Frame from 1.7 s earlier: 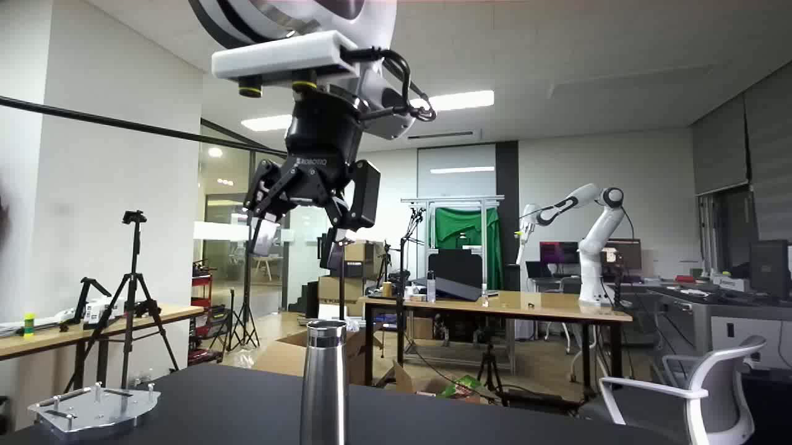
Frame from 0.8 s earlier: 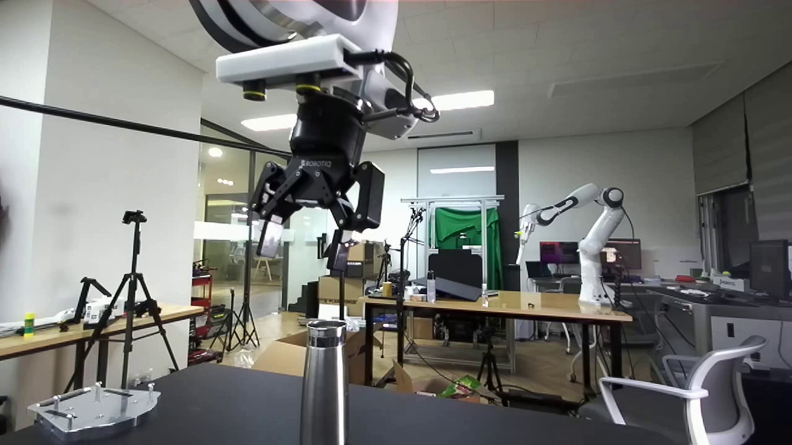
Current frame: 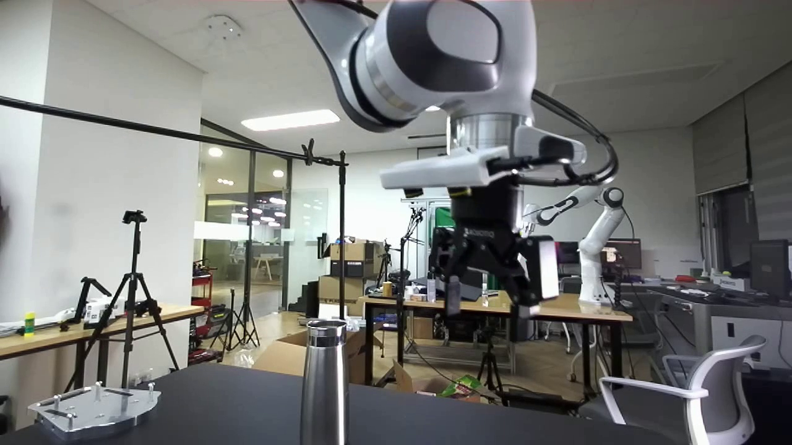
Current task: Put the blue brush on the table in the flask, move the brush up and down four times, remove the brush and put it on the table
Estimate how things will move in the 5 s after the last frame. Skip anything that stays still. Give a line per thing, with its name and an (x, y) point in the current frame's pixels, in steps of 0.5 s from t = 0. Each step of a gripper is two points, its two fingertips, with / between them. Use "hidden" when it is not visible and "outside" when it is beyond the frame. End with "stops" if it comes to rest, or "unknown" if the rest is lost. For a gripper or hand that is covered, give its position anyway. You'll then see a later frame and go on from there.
gripper: (516, 338)/(454, 314) (569, 441)/(517, 395) outside/(528, 432) outside outside outside outside outside outside outside outside

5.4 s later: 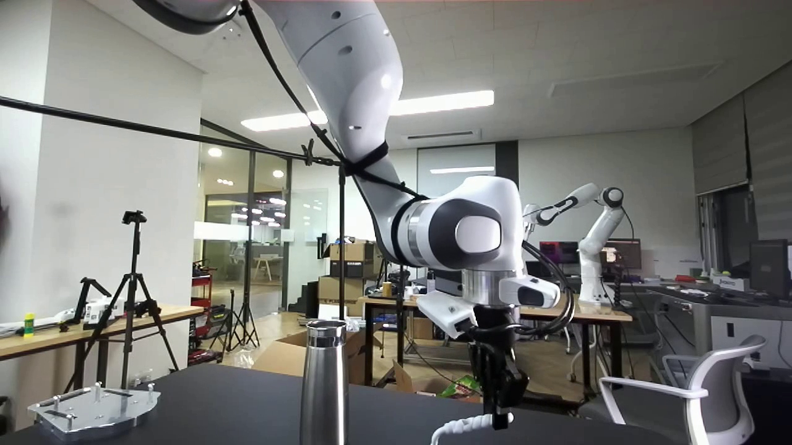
blue sponge brush with white handle: (436, 441) (433, 443) (432, 442) (421, 439) (411, 409) (401, 379) (397, 357) (402, 323) (393, 272) (375, 243) (357, 242)
gripper: (501, 428)/(493, 419) (500, 432)/(492, 423) (501, 432)/(492, 423) (507, 382)/(498, 375) (462, 306)/(455, 302) (449, 277)/(442, 273) (451, 278)/(443, 274) (448, 240)/(441, 238) (421, 190)/(414, 190) (395, 162)/(388, 163) (379, 166)/(372, 167)

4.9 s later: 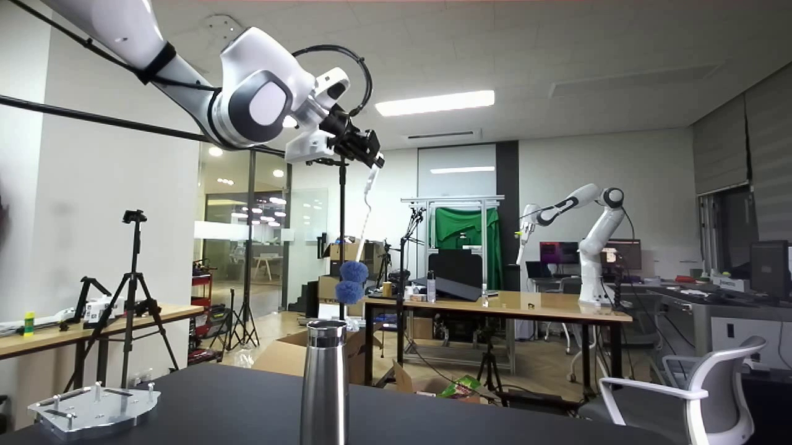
blue sponge brush with white handle: (359, 240) (351, 248) (346, 263) (346, 275) (345, 283) (344, 293) (335, 337) (319, 352) (330, 348) stops
gripper: (382, 164)/(375, 165) (373, 175)/(367, 176) (372, 191)/(365, 191) (374, 202)/(367, 202) (374, 214)/(367, 214) (378, 226)/(371, 226) (383, 231)/(371, 231) (386, 228)/(361, 228) (375, 218)/(344, 216) (380, 232)/(346, 230) (378, 232)/(344, 230)

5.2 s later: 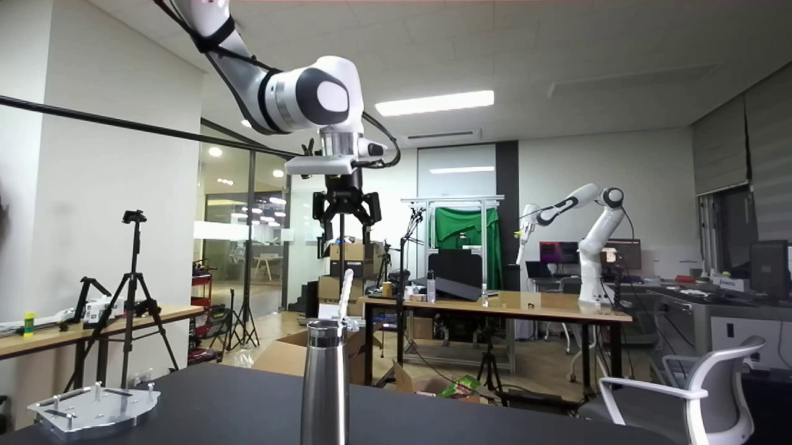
blue sponge brush with white handle: (334, 347) (334, 347) (334, 347) (335, 337) (337, 320) (339, 303) (331, 314) (321, 333) (318, 330) (316, 322) (313, 320)
stainless steel flask: (325, 387) (325, 387) (325, 387) (326, 386) (326, 383) (327, 381) (323, 382) (318, 383) (313, 383) stops
gripper: (367, 243)/(332, 240) (354, 259)/(319, 255) (369, 273)/(334, 269) (355, 288)/(333, 284) (347, 287)/(341, 285) (350, 244)/(344, 243) (349, 220)/(343, 219) (335, 276)/(329, 274) (330, 247)/(324, 246) (334, 222)/(327, 221) (327, 276)/(321, 274)

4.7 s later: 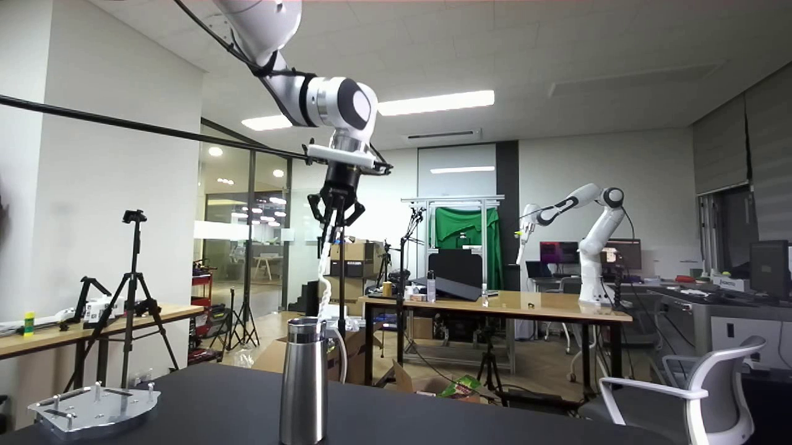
blue sponge brush with white handle: (316, 319) (312, 320) (312, 319) (314, 316) (316, 314) (318, 287) (302, 330) (298, 337) (296, 339) (300, 288) (295, 296)
stainless steel flask: (307, 383) (307, 383) (307, 383) (307, 383) (307, 383) (306, 377) (298, 381) (293, 386) (289, 390) (288, 384) (283, 380)
gripper: (332, 244)/(326, 242) (326, 270)/(319, 269) (324, 213)/(317, 212) (319, 263)/(313, 262) (330, 242)/(323, 241) (331, 215)/(325, 215) (314, 275)/(307, 274) (309, 275)/(302, 274) (308, 272)/(301, 271) (315, 222)/(308, 221) (313, 220)/(306, 219)

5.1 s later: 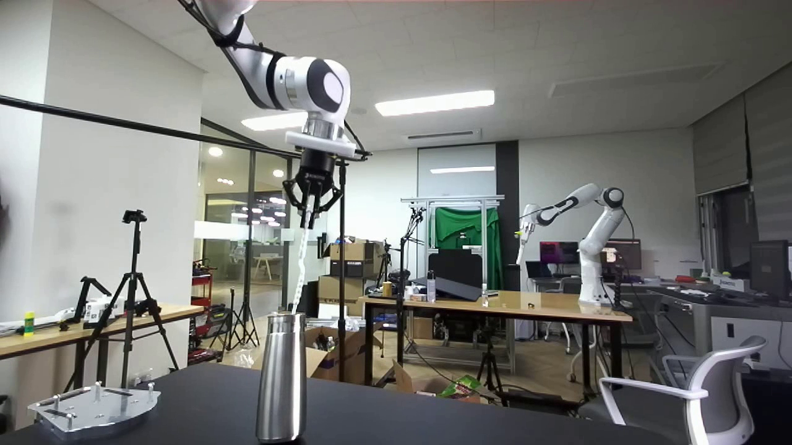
blue sponge brush with white handle: (295, 298) (291, 316) (288, 321) (288, 302) (295, 252) (332, 205) (365, 258) (311, 339) (287, 400) (289, 422) (290, 435)
gripper: (311, 228)/(304, 227) (302, 271)/(295, 269) (298, 278)/(291, 277) (305, 230)/(298, 229) (312, 182)/(305, 181) (340, 146)/(333, 145) (374, 184)/(367, 183) (354, 244)/(347, 241) (339, 312)/(332, 309) (333, 353)/(325, 348) (323, 386)/(316, 381)

